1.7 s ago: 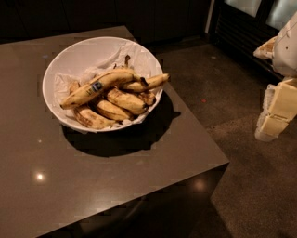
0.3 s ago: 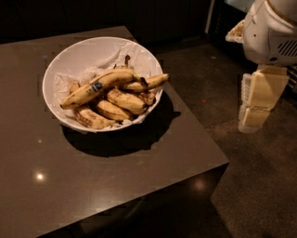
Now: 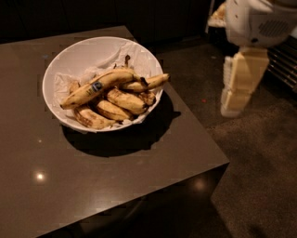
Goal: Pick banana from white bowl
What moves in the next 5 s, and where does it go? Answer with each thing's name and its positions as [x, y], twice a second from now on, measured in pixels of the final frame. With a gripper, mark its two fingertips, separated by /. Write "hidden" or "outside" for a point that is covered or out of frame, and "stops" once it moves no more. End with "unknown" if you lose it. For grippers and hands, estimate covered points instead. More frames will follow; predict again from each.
robot gripper: [229, 115]/[209, 23] [190, 97]/[166, 15] [175, 88]/[149, 9] [155, 90]/[129, 17] [139, 93]/[113, 26] [127, 91]/[104, 34] [119, 87]/[103, 52] [115, 86]/[105, 68] [115, 91]/[105, 71] [116, 92]/[106, 72] [116, 92]/[106, 74]

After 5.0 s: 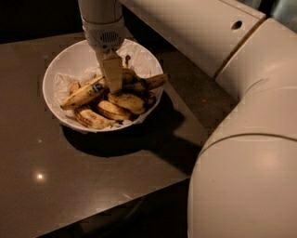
robot gripper: [116, 92]/[106, 74] [116, 92]/[106, 74] [116, 92]/[106, 74] [116, 92]/[106, 74] [116, 92]/[106, 74] [116, 92]/[106, 74] [116, 92]/[106, 74] [116, 92]/[106, 74] [116, 92]/[105, 72] [119, 95]/[103, 61] [120, 98]/[100, 52]

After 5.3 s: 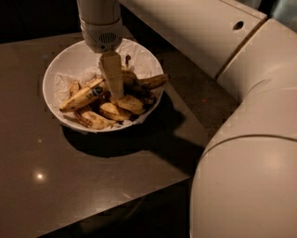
banana with blue sticker: [99, 89] [99, 88] [99, 88] [99, 87] [96, 83] [94, 80] [93, 78] [95, 78] [97, 80] [99, 83] [99, 87]
robot gripper: [118, 97]/[99, 51] [117, 97]/[100, 61] [115, 96]/[102, 70] [113, 94]/[102, 75] [110, 89]/[100, 72] [106, 84]/[99, 69] [105, 81]/[98, 66] [107, 81]/[100, 65] [109, 83]/[102, 65] [111, 87]/[104, 67] [113, 91]/[106, 69]

